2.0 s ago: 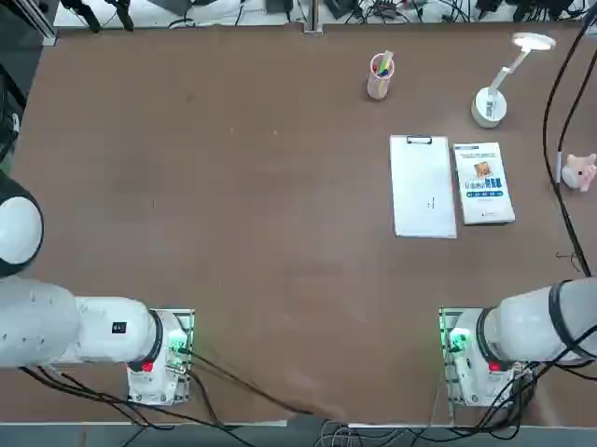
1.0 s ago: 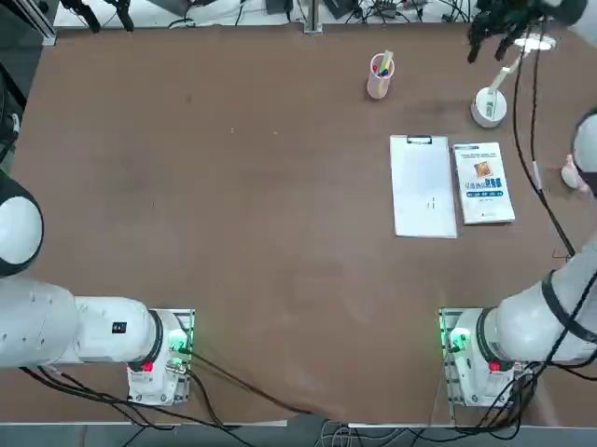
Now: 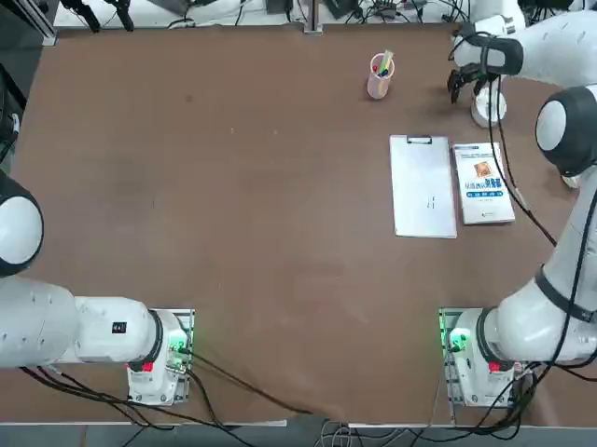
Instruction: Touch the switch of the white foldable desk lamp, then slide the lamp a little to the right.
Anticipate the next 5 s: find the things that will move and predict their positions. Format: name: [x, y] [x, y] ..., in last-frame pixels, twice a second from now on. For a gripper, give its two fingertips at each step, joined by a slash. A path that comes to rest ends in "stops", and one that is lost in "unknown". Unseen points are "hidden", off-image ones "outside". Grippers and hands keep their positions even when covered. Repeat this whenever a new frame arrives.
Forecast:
right gripper: [453, 102]/[476, 95] [456, 109]/[477, 100] [458, 114]/[478, 104] [457, 119]/[478, 108] [459, 118]/[481, 107] [463, 118]/[484, 107] [462, 118]/[484, 108] [460, 118]/[482, 108] [459, 118]/[481, 107] [459, 109]/[481, 98] [460, 91]/[481, 81]

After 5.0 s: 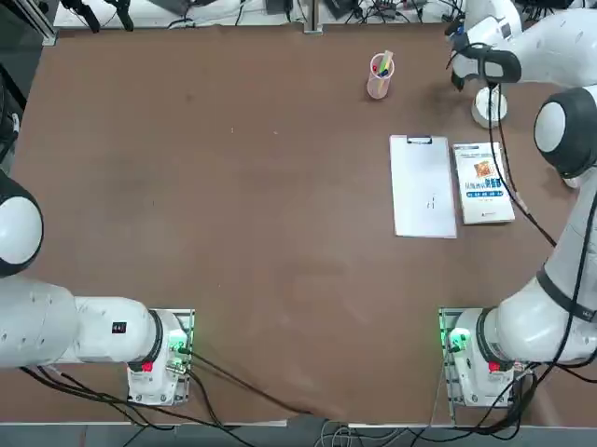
white foldable desk lamp: [505, 82] [505, 82] [505, 82] [505, 82] [505, 82] [507, 81] [506, 79] [520, 86] [538, 97] [540, 108] [536, 110]
right gripper: [460, 91]/[481, 81] [465, 71]/[486, 63] [471, 73]/[493, 66] [479, 79]/[500, 72] [486, 84]/[503, 76] [494, 84]/[504, 79] [496, 82]/[503, 77] [514, 88]/[521, 83] [538, 97]/[545, 91] [539, 108]/[545, 102] [534, 112]/[541, 105]

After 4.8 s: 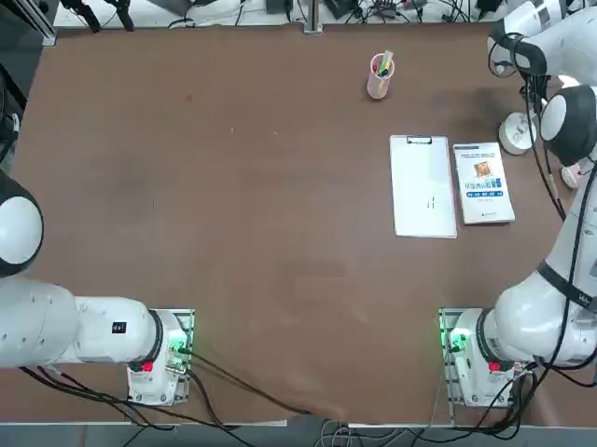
right gripper: [535, 112]/[542, 105] [532, 113]/[541, 104] [512, 89]/[540, 77] [502, 64]/[535, 55] [493, 51]/[529, 40] [494, 49]/[532, 36] [509, 53]/[549, 42] [518, 44]/[558, 38] [512, 23]/[550, 23] [503, 23]/[540, 22] [502, 24]/[538, 24]

